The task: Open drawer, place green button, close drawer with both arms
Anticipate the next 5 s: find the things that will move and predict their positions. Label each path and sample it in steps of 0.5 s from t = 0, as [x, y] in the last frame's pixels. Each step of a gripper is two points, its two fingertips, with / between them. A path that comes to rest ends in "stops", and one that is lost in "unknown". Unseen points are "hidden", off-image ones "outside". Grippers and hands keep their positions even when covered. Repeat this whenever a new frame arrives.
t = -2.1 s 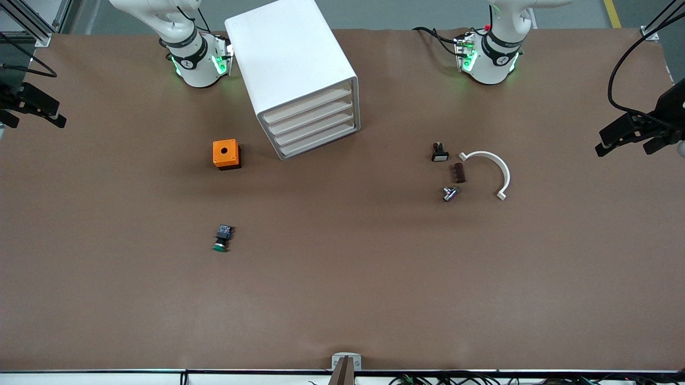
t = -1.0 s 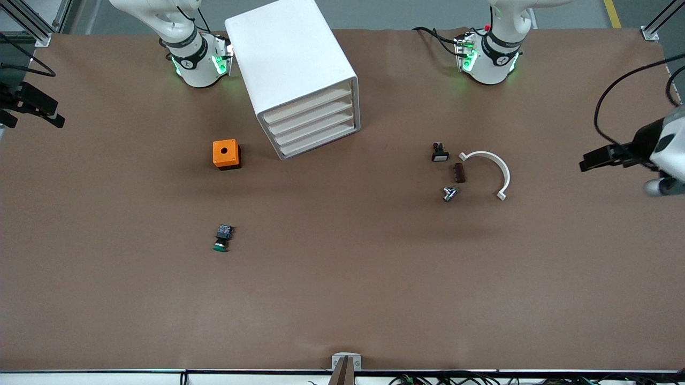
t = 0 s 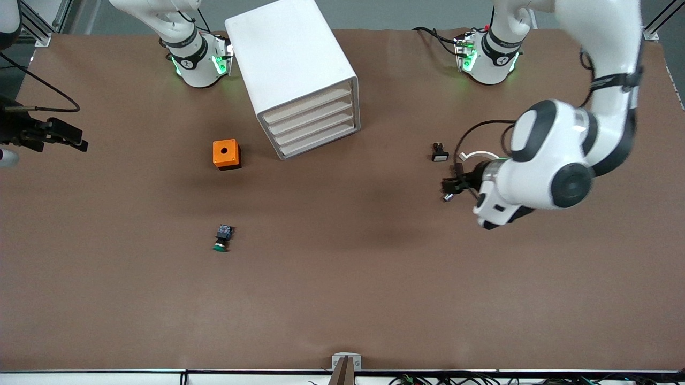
white drawer: [308, 117] [308, 117] [308, 117] [308, 117] [308, 117] [308, 117] [308, 117] [308, 117] [308, 117] [309, 119] [318, 134]
robot's left gripper: [443, 182]/[473, 169] [380, 186]/[400, 163] [363, 179]/[371, 152] [357, 173]/[358, 150] [348, 150]/[348, 136] [343, 136]/[343, 127] [339, 128]/[340, 119] [334, 117]/[334, 110] [333, 113]/[333, 110] [337, 120]/[336, 118] [348, 140]/[348, 138]
robot's right gripper: [45, 148]/[85, 148] [47, 154]/[87, 154] [51, 162]/[90, 163] [52, 164]/[90, 165] [61, 168]/[98, 170] [88, 185]/[123, 186] [128, 207]/[161, 209] [164, 222]/[195, 224] [168, 228]/[199, 231] [186, 234]/[216, 237] [204, 228]/[232, 232]

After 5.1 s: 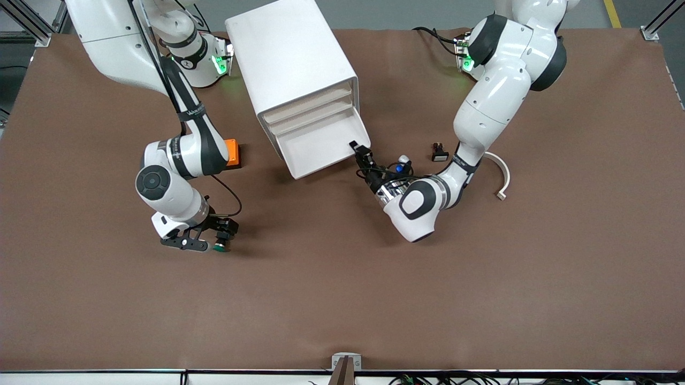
green push button: [223, 238] [223, 238] [223, 238] [223, 238] [223, 238] [223, 238] [221, 237] [219, 234] [224, 220] [247, 199] [275, 178]
robot's left gripper: [351, 143]/[351, 141] [357, 153]/[357, 149] [358, 176]/[367, 156] [361, 198]/[378, 174] [366, 225]/[387, 205] [368, 241]/[392, 224] [380, 248]/[404, 230] [382, 240]/[407, 223] stops
robot's right gripper: [204, 228]/[232, 232] [205, 230]/[232, 234] [207, 229]/[233, 234] [208, 228]/[234, 233] [210, 227]/[235, 234] [215, 228]/[233, 234] [220, 230]/[232, 233] [218, 226]/[229, 230] [223, 206]/[235, 212] [249, 186]/[261, 193] [279, 166]/[289, 175]

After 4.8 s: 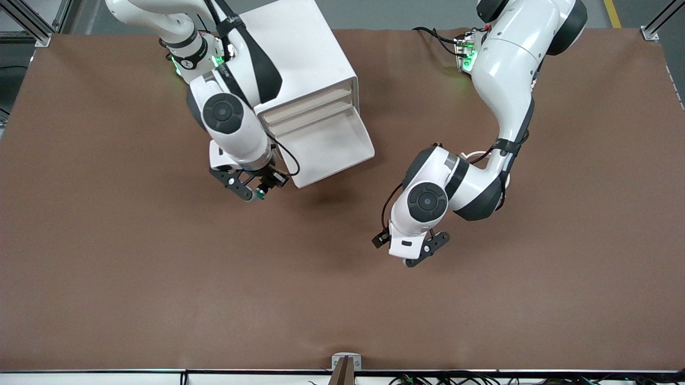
green push button: [264, 186] [292, 166] [312, 156] [325, 153] [331, 150] stops
robot's right gripper: [268, 174]/[279, 182] [294, 156]/[304, 165] [314, 147]/[323, 156] [328, 144]/[336, 153] [334, 141]/[342, 150] [338, 140]/[345, 150] [338, 140]/[345, 150] [340, 138]/[347, 148] [339, 134]/[349, 150] [337, 132]/[352, 152] [327, 142]/[346, 162]

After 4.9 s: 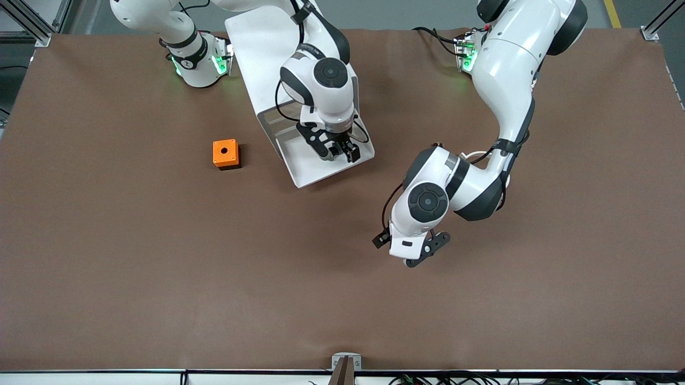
white drawer: [324, 145] [324, 145] [324, 145] [324, 145] [324, 145] [324, 145] [321, 141] [314, 127] [309, 118] stops
robot's left gripper: [382, 240]/[406, 222] [382, 240]/[407, 222] [380, 238]/[405, 221] [368, 227]/[393, 211] [348, 210]/[373, 196] [332, 195]/[358, 183] [320, 183]/[346, 172] [308, 165]/[333, 154] [298, 150]/[322, 138] stops
robot's right gripper: [332, 139]/[350, 158] [302, 153]/[325, 172] [248, 161]/[277, 177] [166, 164]/[200, 174] [91, 164]/[128, 168] [52, 158]/[92, 159] [47, 159]/[89, 160] [49, 159]/[90, 160] [35, 160]/[78, 160] [26, 155]/[70, 157] [21, 143]/[65, 143]

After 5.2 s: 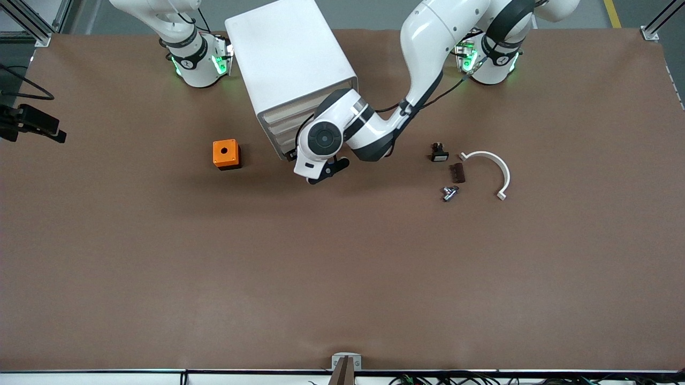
robot's left gripper: [295, 153]/[320, 140] [321, 168]/[350, 151] [409, 168]/[443, 153] [496, 165]/[534, 154] [545, 152]/[584, 146] [545, 153]/[582, 148] [565, 153]/[603, 149] [581, 153]/[621, 149] [580, 173]/[621, 169] [576, 179]/[617, 175] [584, 166]/[627, 163]
robot's right gripper: [19, 138]/[64, 138] [16, 133]/[61, 133] [14, 128]/[60, 128] [15, 126]/[60, 125] [12, 123]/[57, 123] [10, 120]/[56, 120] stops

